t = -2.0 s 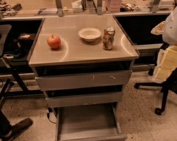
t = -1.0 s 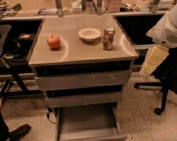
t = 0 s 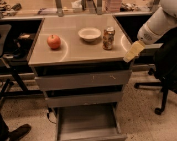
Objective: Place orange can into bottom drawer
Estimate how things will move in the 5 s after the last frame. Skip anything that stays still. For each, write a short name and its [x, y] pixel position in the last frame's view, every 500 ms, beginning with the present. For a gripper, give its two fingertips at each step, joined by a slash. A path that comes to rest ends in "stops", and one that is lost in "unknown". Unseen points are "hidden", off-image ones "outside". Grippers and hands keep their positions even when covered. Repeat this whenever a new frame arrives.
orange can: [109, 38] [109, 38] [109, 38] [109, 38] [109, 38] [107, 39] [104, 40] [103, 40] [103, 41] [107, 44] [112, 49]
gripper with yellow fingers: [126, 60]/[139, 35] [124, 58]/[137, 35] [115, 52]/[130, 32] [109, 49]/[123, 30] [102, 46]/[113, 29] [98, 45]/[107, 31] [100, 44]/[104, 36] [101, 42]/[103, 38] [101, 42]/[103, 38] [105, 46]/[107, 42] [109, 52]/[111, 47]

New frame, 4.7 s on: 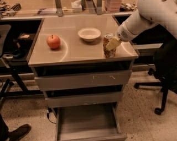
orange can: [110, 45] [113, 51] [116, 61] [118, 73] [119, 84] [115, 95] [111, 106] [110, 107] [106, 112] [103, 112] [102, 113]
gripper with yellow fingers: [107, 48]/[109, 44] [110, 54]/[112, 48] [113, 64]/[115, 59] [115, 76]/[117, 70] [116, 86]/[118, 81] [112, 97]/[114, 93] [108, 107]/[110, 103] [107, 108]/[109, 105] [103, 112]/[105, 109] [100, 111]/[102, 110] [99, 112]/[101, 112]

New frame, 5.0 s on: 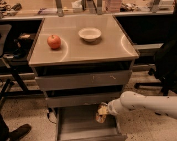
orange can: [102, 113] [99, 117] [98, 120] [98, 122] [97, 124] [94, 125] [91, 126] [89, 125] [89, 123] stops
gripper with yellow fingers: [99, 112]/[101, 112] [96, 116]/[99, 117] [95, 119]/[98, 121] [95, 121]/[97, 123] [94, 123]/[97, 126] [92, 123]/[95, 126] [89, 124]/[92, 127] [88, 123]/[91, 127] [87, 121]/[91, 125] stops

